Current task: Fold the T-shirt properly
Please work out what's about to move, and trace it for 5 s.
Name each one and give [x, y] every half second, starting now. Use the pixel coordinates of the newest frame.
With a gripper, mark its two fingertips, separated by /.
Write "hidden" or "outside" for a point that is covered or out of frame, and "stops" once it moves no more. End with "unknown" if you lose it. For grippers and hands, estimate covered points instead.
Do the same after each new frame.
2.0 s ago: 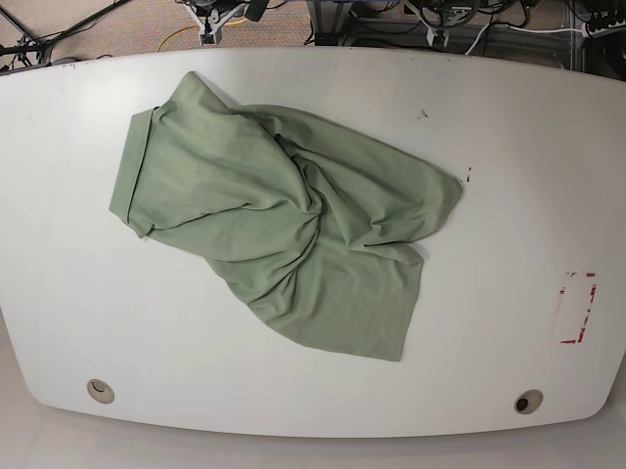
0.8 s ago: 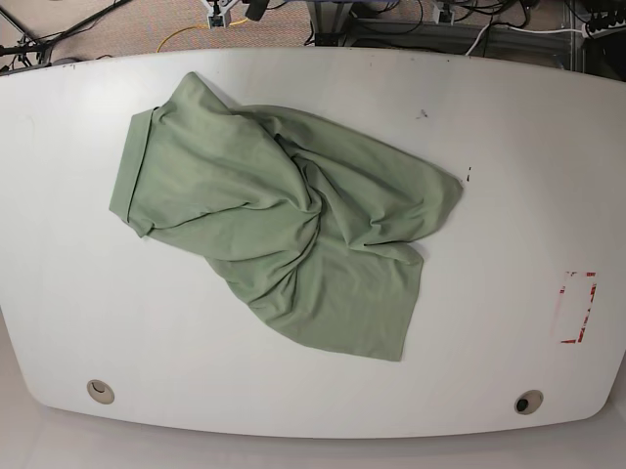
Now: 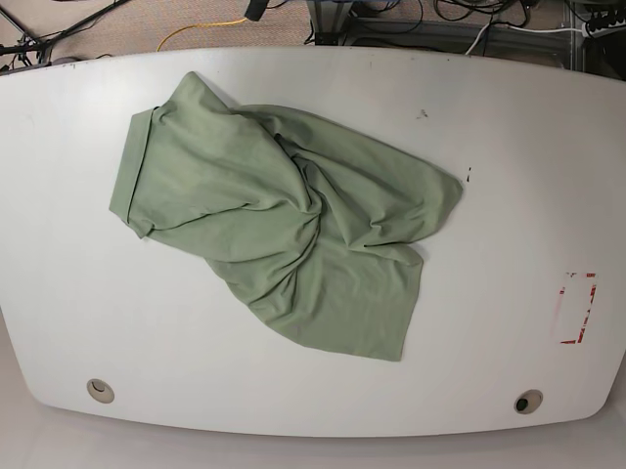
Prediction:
robot's left gripper: [479, 3]/outside [518, 37]/[494, 31] [536, 68]/[489, 61] [536, 101]/[488, 96] [535, 149]/[488, 146] [536, 179]/[489, 178] [536, 180]/[489, 179] [529, 204]/[482, 203] [484, 221]/[438, 215] [472, 209]/[429, 204] [439, 204]/[412, 198]
robot's right gripper: outside outside [200, 43]/[185, 43] [212, 101]/[178, 103] [171, 123]/[127, 119] [168, 110]/[128, 105] [193, 114]/[157, 108] [189, 119]/[174, 115] [175, 111]/[170, 110] stops

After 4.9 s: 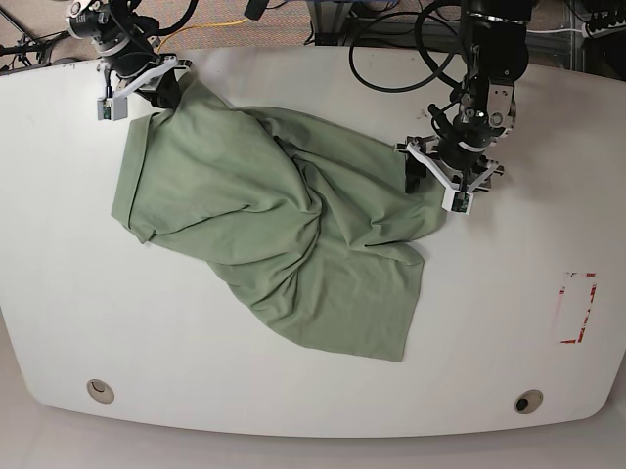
green T-shirt: [286, 211] [285, 210] [290, 212] [291, 213] [291, 212] [291, 212] [291, 211] [312, 198] [326, 211] [327, 251] [322, 288]
robot's left gripper: [445, 205]/[411, 198] [437, 207]/[435, 207] [447, 208]/[446, 208] [446, 204]/[445, 203] [447, 204]/[445, 203] [446, 204]/[445, 204] [455, 199]/[453, 199] [497, 165]/[496, 165] [529, 218]/[528, 218] [557, 301]/[556, 300] [568, 402]/[566, 402]
robot's right gripper: [171, 107]/[166, 107] [170, 96]/[169, 95] [189, 100]/[159, 99] [212, 100]/[189, 98] [204, 110]/[189, 108] [186, 105]/[180, 104] [179, 95]/[178, 95] [172, 70]/[171, 70] [166, 121]/[165, 121] [135, 200]/[134, 200] [129, 288]/[128, 288]

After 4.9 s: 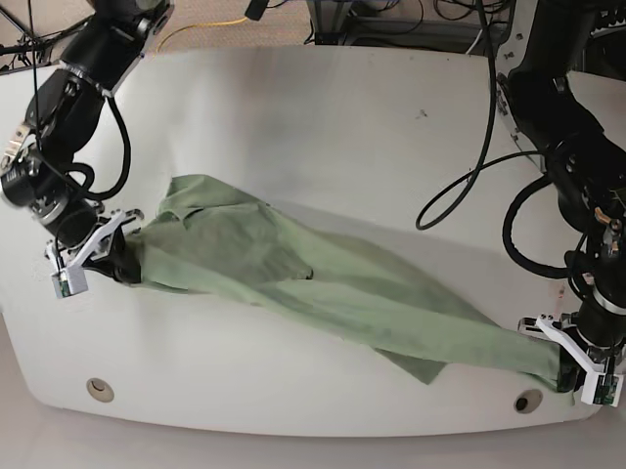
green T-shirt: [318, 279] [347, 345] [377, 410] [367, 403] [291, 314] [288, 256] [296, 212] [308, 173] [310, 172] [309, 188] [304, 200]
robot's left gripper: [570, 391]/[568, 391] [590, 448]/[588, 448] outside outside [544, 381]/[543, 380] [517, 244]/[515, 244] [526, 130]/[525, 130] [526, 82]/[525, 81] [541, 77]/[539, 76] [552, 147]/[550, 146] [540, 188]/[539, 188]
robot's right gripper: [130, 274]/[129, 275] [113, 390]/[112, 391] outside outside [76, 332]/[75, 333] [111, 223]/[110, 224] [129, 141]/[128, 141] [150, 105]/[149, 106] [138, 108]/[137, 108] [136, 135]/[135, 136] [134, 167]/[133, 167]

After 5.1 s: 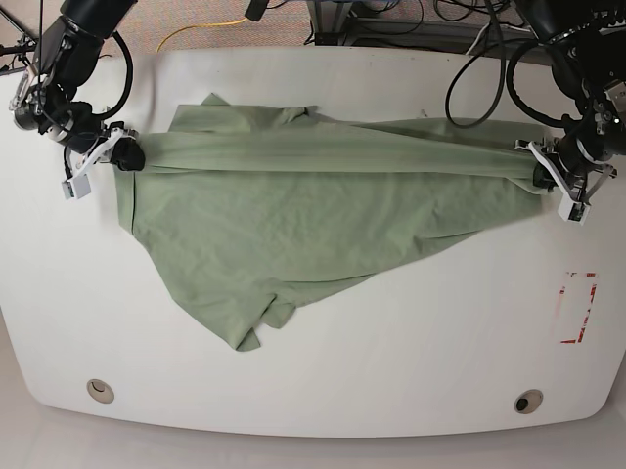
robot's left gripper: [541, 190]/[539, 190] [541, 197]/[519, 192] [551, 218]/[508, 207] [553, 211]/[509, 197] [544, 202]/[501, 188] [536, 177]/[494, 166] [527, 180]/[486, 167] stops
robot's right gripper: [135, 170]/[135, 170] [130, 191]/[110, 189] [140, 151]/[109, 152] [177, 117]/[146, 117] [188, 132]/[170, 131] [178, 120]/[176, 121] [163, 138]/[162, 138] [158, 149]/[156, 149] [174, 113]/[145, 116] [200, 105]/[171, 110] [200, 124]/[178, 123]

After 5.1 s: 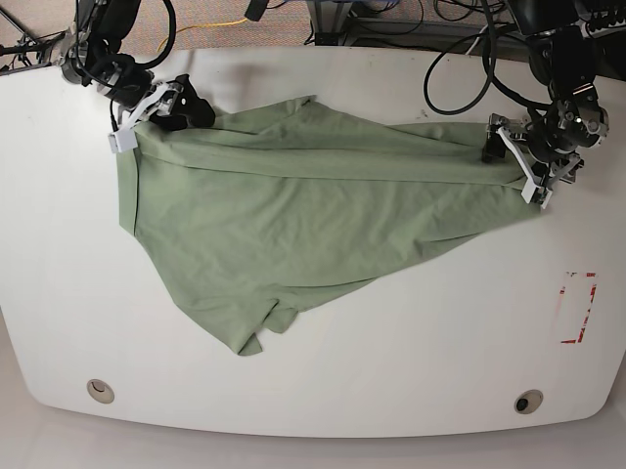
green T-shirt: [299, 203] [299, 203] [299, 203] [297, 200] [295, 197] [293, 193] [301, 215] [302, 217] stops
robot's left gripper: [530, 181]/[488, 167] [530, 181]/[488, 167] [530, 181]/[488, 167] [530, 181]/[488, 167] [530, 181]/[488, 167] [531, 183]/[489, 169] [535, 192]/[493, 177] [537, 193]/[495, 177] [537, 193]/[494, 178] [531, 197]/[488, 179] [529, 183]/[486, 163]
robot's right gripper: [206, 124]/[183, 124] [220, 111]/[195, 114] [236, 131]/[212, 127] [225, 122]/[224, 121] [219, 107]/[218, 107] [220, 93]/[219, 93] [191, 169]/[191, 169] [186, 213]/[185, 214] [187, 249]/[186, 249] [161, 215]/[127, 218] [126, 164]/[96, 166]

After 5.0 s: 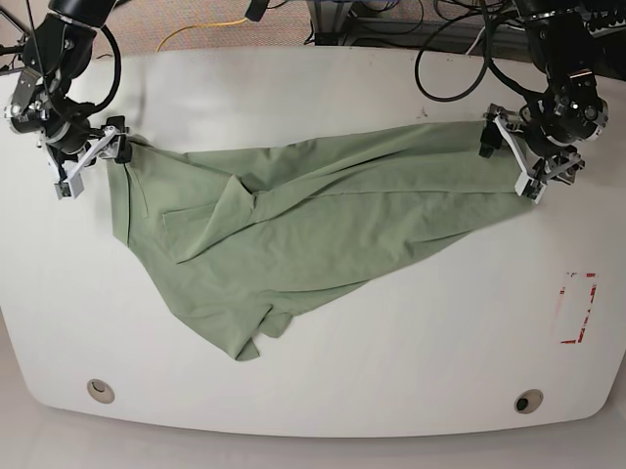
green T-shirt: [300, 221] [301, 221] [303, 222] [306, 204] [313, 159] [310, 154] stops
robot's left gripper: [529, 183]/[486, 163] [527, 181]/[483, 166] [524, 171]/[481, 159] [506, 162]/[502, 160] [536, 121]/[529, 117] [556, 147]/[519, 122] [561, 186]/[524, 164] [554, 199]/[517, 180] [543, 196]/[506, 177] [552, 192]/[515, 177] [524, 203]/[486, 193]
robot's right gripper: [126, 164]/[96, 166] [141, 163]/[113, 165] [138, 161]/[122, 163] [133, 147]/[131, 147] [134, 100]/[131, 101] [138, 95]/[135, 95] [126, 112]/[99, 117] [126, 168]/[94, 172] [163, 240]/[136, 244] [195, 250]/[170, 254] [203, 251]/[190, 253]

